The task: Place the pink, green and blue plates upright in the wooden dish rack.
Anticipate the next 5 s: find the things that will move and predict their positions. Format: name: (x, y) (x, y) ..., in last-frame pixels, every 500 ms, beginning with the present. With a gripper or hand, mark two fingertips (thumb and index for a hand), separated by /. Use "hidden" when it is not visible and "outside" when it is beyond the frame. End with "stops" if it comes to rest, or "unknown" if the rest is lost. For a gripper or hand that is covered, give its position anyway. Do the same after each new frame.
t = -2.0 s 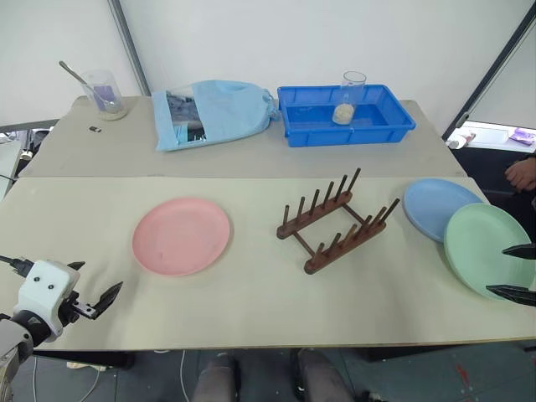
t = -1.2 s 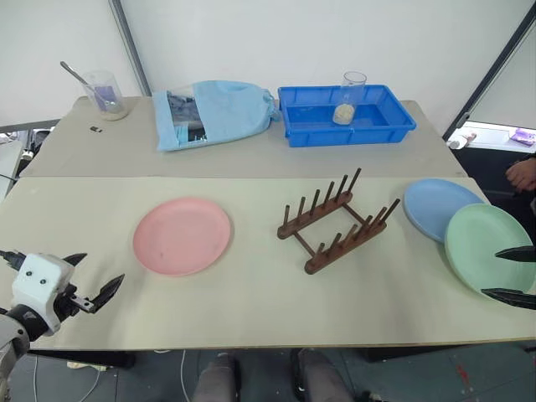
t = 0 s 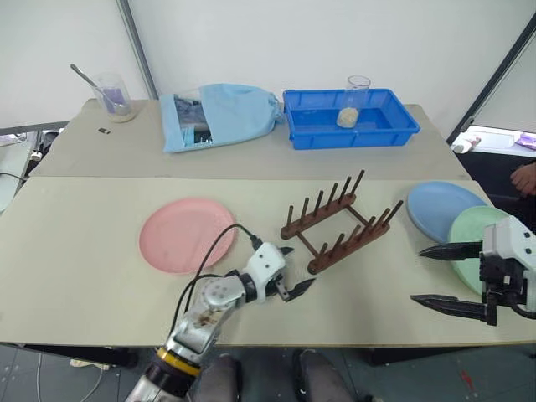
wooden dish rack: (340, 225) (343, 225) (341, 226) (362, 230) (361, 230) (358, 221) (356, 209) stops
pink plate: (188, 236) (188, 236) (188, 236) (188, 236) (188, 236) (188, 236) (188, 236) (188, 236) (188, 236) (188, 236) (209, 237)
left gripper: (294, 249)/(316, 279) (313, 248)/(332, 267) (308, 251)/(318, 265) (326, 252)/(330, 267) (320, 278)/(324, 282) (319, 250)/(323, 255) (316, 233)/(320, 239) (295, 233)/(301, 245) (234, 231)/(246, 252) (181, 244)/(186, 257) (170, 242)/(174, 251)
right gripper: (419, 254)/(410, 296) (406, 258)/(398, 300) (406, 271)/(395, 313) (409, 287)/(398, 325) (400, 275)/(394, 289) (385, 251)/(380, 257) (382, 236)/(379, 242) (381, 236)/(376, 246) (367, 230)/(360, 255) (334, 216)/(330, 254) (305, 206)/(304, 252)

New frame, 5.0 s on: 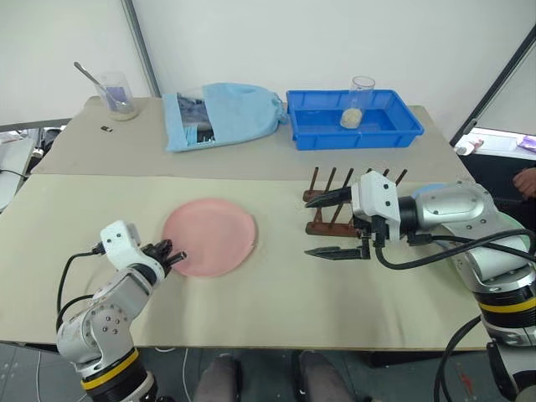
pink plate: (209, 237) (234, 178) (228, 182) (227, 164) (304, 133) (424, 130) (435, 154) (421, 166) (413, 178) (413, 180) (417, 181)
green plate: (497, 256) (497, 256) (497, 256) (484, 248) (489, 251) (490, 252) (490, 252) (491, 253) (494, 255) (494, 255) (499, 257)
blue plate: (451, 216) (451, 216) (451, 216) (439, 209) (444, 211) (446, 212) (446, 212) (446, 212) (449, 214) (449, 214) (454, 218)
left gripper: (170, 242)/(174, 251) (192, 179)/(195, 188) (185, 182)/(189, 190) (134, 187)/(159, 192) (202, 186)/(221, 214) (287, 187)/(296, 236) (295, 187)/(303, 238) (299, 185)/(307, 236) (302, 187)/(311, 238) (313, 215)/(319, 266) (325, 229)/(322, 283)
right gripper: (305, 206)/(304, 252) (254, 195)/(253, 236) (250, 209)/(249, 219) (239, 187)/(236, 197) (314, 154)/(309, 161) (425, 141)/(422, 146) (441, 159)/(437, 163) (433, 159)/(429, 163) (448, 132)/(440, 136) (497, 241)/(457, 263) (466, 259)/(446, 266)
human hand: (513, 178)/(516, 185) outside outside (528, 252)/(529, 264) outside outside outside outside outside outside outside

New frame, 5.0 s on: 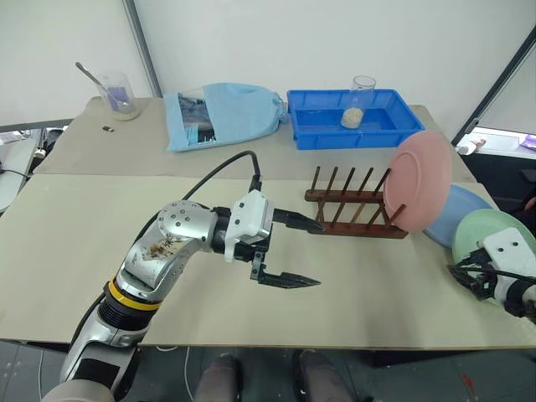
green plate: (499, 257) (508, 250) (471, 87) (382, 116) (386, 145) (379, 158) (383, 172) (383, 180) (374, 178) stops
blue plate: (454, 218) (453, 217) (455, 216) (466, 220) (460, 217) (460, 217) (465, 220) (465, 220) (456, 215) (457, 214) (470, 200)
left gripper: (325, 229)/(322, 283) (328, 227)/(324, 281) (298, 204)/(303, 251) (278, 200)/(287, 244) (282, 199)/(291, 244) (287, 193)/(296, 239) (290, 193)/(300, 239) (306, 199)/(311, 249) (336, 211)/(335, 267) (337, 209)/(339, 264) (330, 203)/(333, 257)
right gripper: (466, 259)/(446, 266) (468, 250)/(459, 259) (462, 103)/(446, 108) (394, 122)/(386, 126) (399, 142)/(393, 145) (391, 151)/(384, 154) (442, 135)/(421, 140) (479, 166)/(453, 177) (479, 219)/(445, 244) (445, 224)/(424, 241) (450, 214)/(442, 224)

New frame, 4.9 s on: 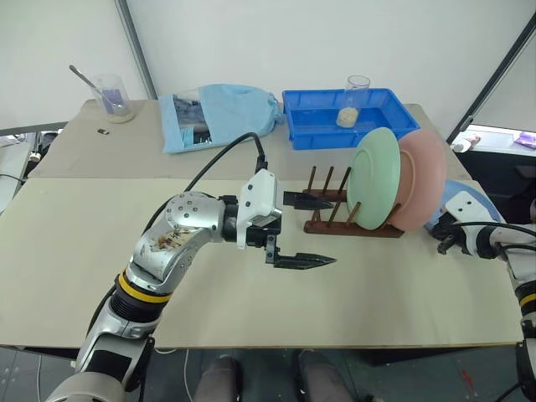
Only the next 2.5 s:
wooden dish rack: (355, 205) (355, 205) (366, 209) (365, 208) (360, 207) (356, 205)
pink plate: (414, 179) (414, 179) (429, 186) (428, 186) (422, 183) (416, 181)
green plate: (374, 178) (374, 178) (388, 182) (388, 182) (382, 180) (376, 178)
blue plate: (459, 211) (515, 157) (385, 75) (345, 106) (342, 129) (338, 151)
left gripper: (334, 206)/(338, 260) (312, 190)/(316, 242) (269, 187)/(278, 232) (262, 185)/(272, 229) (267, 184)/(276, 229) (271, 184)/(281, 229)
right gripper: (439, 222)/(430, 232) (492, 182)/(486, 190) (393, 87)/(379, 91) (357, 112)/(346, 115) (351, 126)/(342, 130) (345, 141)/(337, 144)

